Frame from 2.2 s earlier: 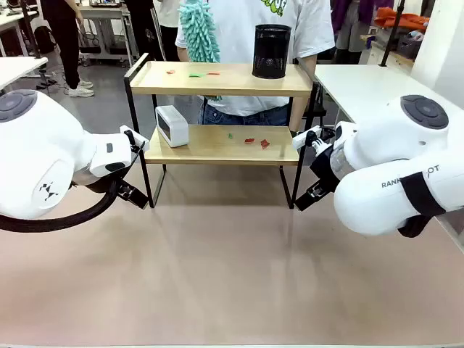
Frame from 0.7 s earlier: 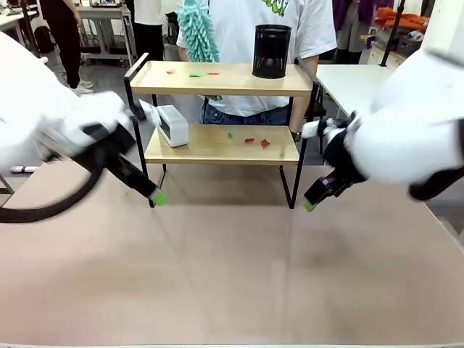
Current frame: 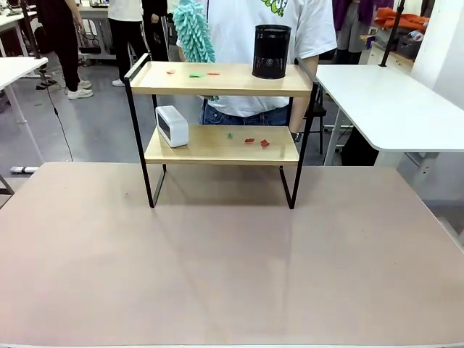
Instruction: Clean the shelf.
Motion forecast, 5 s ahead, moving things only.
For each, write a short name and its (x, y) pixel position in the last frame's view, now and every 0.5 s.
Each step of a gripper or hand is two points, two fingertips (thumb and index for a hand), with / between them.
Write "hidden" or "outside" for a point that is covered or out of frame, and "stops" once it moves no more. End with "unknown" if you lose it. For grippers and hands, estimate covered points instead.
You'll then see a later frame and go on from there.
turquoise microfiber duster: (195, 31) (158, 23) (112, 47) (89, 71) (89, 74) (89, 72) (89, 71) stops
hand on the left: (202, 71)/(207, 82) (176, 57)/(173, 67) (145, 51)/(139, 63) (128, 53)/(122, 66) (125, 53)/(120, 67) (125, 52)/(120, 66) (125, 51)/(120, 65) stops
robot's left gripper: outside outside outside outside outside outside outside (26, 49)/(32, 89) (47, 51)/(55, 93) (54, 51)/(61, 94) (60, 67)/(63, 80)

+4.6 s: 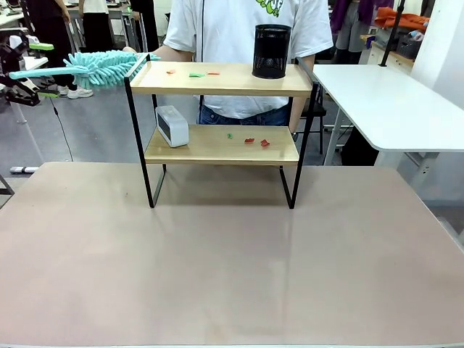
turquoise microfiber duster: (88, 68) (87, 68) (86, 68) (57, 49) (29, 31) (10, 36) (29, 138) (32, 158) stops
white digital clock: (172, 126) (172, 126) (172, 126) (172, 126) (172, 126) (172, 126) (172, 126) (172, 126) (172, 126) (185, 118) (216, 55)
hand on the left: (124, 49)/(119, 63) (123, 49)/(118, 63) (123, 49)/(117, 63) (140, 80)/(135, 93) (158, 111)/(153, 123) (172, 136)/(167, 146) (171, 136)/(166, 146) (184, 125)/(176, 135) (191, 111)/(162, 107) (191, 106)/(177, 119) (211, 48)/(213, 61)
hand on the right: (285, 150)/(289, 159) (285, 150)/(289, 159) (285, 150)/(289, 159) (278, 148)/(283, 158) (272, 146)/(276, 157) (267, 145)/(271, 156) (266, 145)/(271, 156) (271, 144)/(275, 155) (279, 145)/(283, 156) (281, 144)/(284, 155) (273, 144)/(277, 155)
robot's left gripper: (53, 51)/(61, 93) (57, 57)/(62, 88) (61, 69)/(62, 78) (60, 71)/(61, 77) outside outside outside outside stops

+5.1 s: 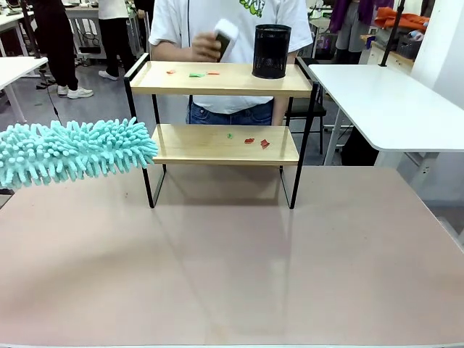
turquoise microfiber duster: (32, 157) (40, 152) (96, 144) (124, 144) (144, 143) (152, 141) (158, 138) (171, 140) (190, 145) (219, 147) (251, 151)
white digital clock: (223, 40) (217, 10) (221, 16) (226, 11) (233, 9) (246, 10) (255, 12) (263, 12) (270, 11) (274, 11) (277, 11)
red paper scrap: (249, 141) (249, 141) (249, 141) (249, 141) (249, 141) (249, 141) (249, 141) (249, 141) (249, 141) (264, 143) (292, 153)
red paper scrap: (265, 144) (265, 144) (265, 144) (265, 144) (265, 144) (265, 144) (265, 144) (265, 144) (265, 144) (273, 146) (296, 155)
hand on the left: (216, 34)/(220, 45) (209, 1)/(219, 9) (213, 1)/(223, 8) (217, 1)/(229, 4) (226, 1)/(239, 2) (241, 1)/(254, 3) (251, 1)/(264, 4) (259, 1)/(271, 5) (265, 1)/(277, 6) (269, 1)/(281, 7) (272, 1)/(284, 7)
hand on the right: (271, 144)/(276, 154) (265, 144)/(270, 154) (268, 144)/(273, 155) (272, 145)/(276, 155) (278, 146)/(282, 156) (287, 147)/(290, 158) (291, 147)/(294, 159) (293, 147)/(297, 159) (296, 148)/(300, 161) stops
robot's left gripper: outside outside (28, 162)/(27, 165) (97, 163)/(94, 165) (110, 165)/(106, 166) (128, 162)/(123, 164) (142, 161)/(138, 162) (162, 167)/(157, 168) (176, 173)/(172, 174) (206, 175)/(201, 176) (231, 178)/(226, 178)

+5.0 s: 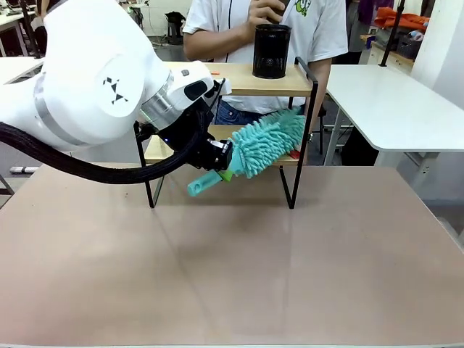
turquoise microfiber duster: (251, 151) (248, 162) (233, 151) (199, 155) (139, 166) (61, 166) (13, 164) (14, 163) (14, 162) (14, 162) (14, 151)
white digital clock: (277, 11) (277, 11) (276, 11) (274, 11) (272, 11) (265, 13) (250, 26) (202, 97) (177, 124) (173, 127) (173, 127)
black mesh pen holder: (271, 51) (271, 51) (271, 51) (271, 51) (271, 51) (271, 51) (271, 51) (271, 51) (271, 51) (270, 44) (267, 34)
red paper scrap: (292, 153) (300, 165) (288, 187) (285, 197) (283, 202) stops
red paper scrap: (296, 155) (302, 167) (289, 190) (286, 200) (285, 204) stops
hand on the left: (272, 1)/(284, 7) (272, 1)/(285, 7) (270, 1)/(283, 6) (268, 1)/(281, 6) (266, 1)/(278, 6) (255, 1)/(271, 8) (239, 12)/(253, 28) (207, 88)/(194, 102) (201, 109)/(163, 111) (224, 66)/(212, 75) (245, 20)/(263, 38)
hand on the right: (298, 149)/(302, 162) (298, 149)/(302, 162) (298, 149)/(302, 162) (297, 149)/(301, 162) (297, 149)/(301, 162) (297, 149)/(301, 162) (296, 149)/(300, 161) (293, 145)/(297, 157) (289, 143)/(291, 155) (291, 144)/(294, 157) (294, 146)/(297, 158)
robot's left gripper: (231, 178)/(226, 178) (218, 190)/(214, 188) (202, 174)/(198, 173) (171, 167)/(167, 166) (92, 203)/(90, 204) outside outside stops

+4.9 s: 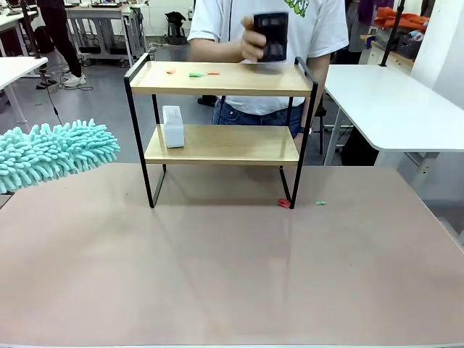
turquoise microfiber duster: (14, 162) (10, 103) (5, 44) (27, 7) (81, 3) (83, 3) (102, 22) (121, 44) (135, 58) (152, 70) (166, 95)
black mesh pen holder: (270, 37) (257, 23) (243, 10) (236, 2) (237, 2) (251, 2) (264, 2) (269, 2) stops
folded orange paper scrap: (170, 72) (170, 72) (170, 72) (170, 72) (170, 72) (170, 72) (170, 72) (170, 72) hidden hidden (247, 186)
long green paper scrap: (196, 75) (196, 75) (196, 75) (196, 75) (196, 75) (196, 75) (196, 75) (196, 75) (203, 77) (214, 80) (245, 165)
flat orange paper scrap: (213, 73) (213, 73) (213, 73) (213, 73) (213, 73) (213, 73) (213, 73) (213, 73) (219, 74) (230, 76) (252, 127)
hand on the left: (247, 21)/(265, 41) (237, 13)/(256, 28) (228, 6)/(246, 16) (223, 1)/(241, 9) (225, 1)/(243, 9) (237, 1)/(256, 9) (249, 1)/(268, 8) (254, 1)/(274, 9) (256, 1)/(277, 7) (257, 1)/(278, 4) (257, 1)/(279, 3)
hand on the right: (295, 146)/(299, 159) (288, 145)/(292, 157) (282, 145)/(285, 156) (278, 144)/(281, 155) (279, 144)/(283, 155) (289, 146)/(292, 158) (297, 148)/(301, 161) (300, 150)/(305, 163) stops
robot's left gripper: outside outside outside outside outside outside (82, 23)/(77, 27) (107, 59)/(101, 61) (121, 82)/(116, 84) (133, 92)/(128, 94) (127, 107)/(124, 109)

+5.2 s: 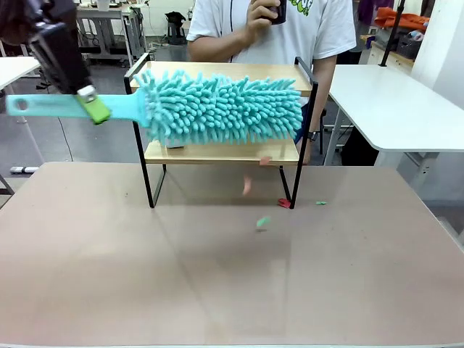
turquoise microfiber duster: (170, 108) (158, 106) (123, 43) (25, 48) (20, 116) (30, 135) (29, 133) (22, 119) (4, 18) (2, 10) (1, 6)
black mesh pen holder: (272, 4) (272, 4) (272, 4) (272, 4) (276, 18) (281, 40) (283, 49) stops
folded orange paper scrap: (247, 186) (235, 233) stops
flat orange paper scrap: (265, 161) (241, 231) stops
hand on the left: (257, 1)/(279, 3) (257, 1)/(279, 4) (257, 1)/(279, 3) (257, 1)/(279, 3) (261, 7)/(278, 18) (267, 16)/(272, 33) (262, 15)/(261, 25) (219, 138)/(213, 149) stops
robot's left gripper: (103, 119)/(103, 121) (83, 112)/(84, 115) (22, 40)/(25, 46) outside outside outside outside outside outside outside outside

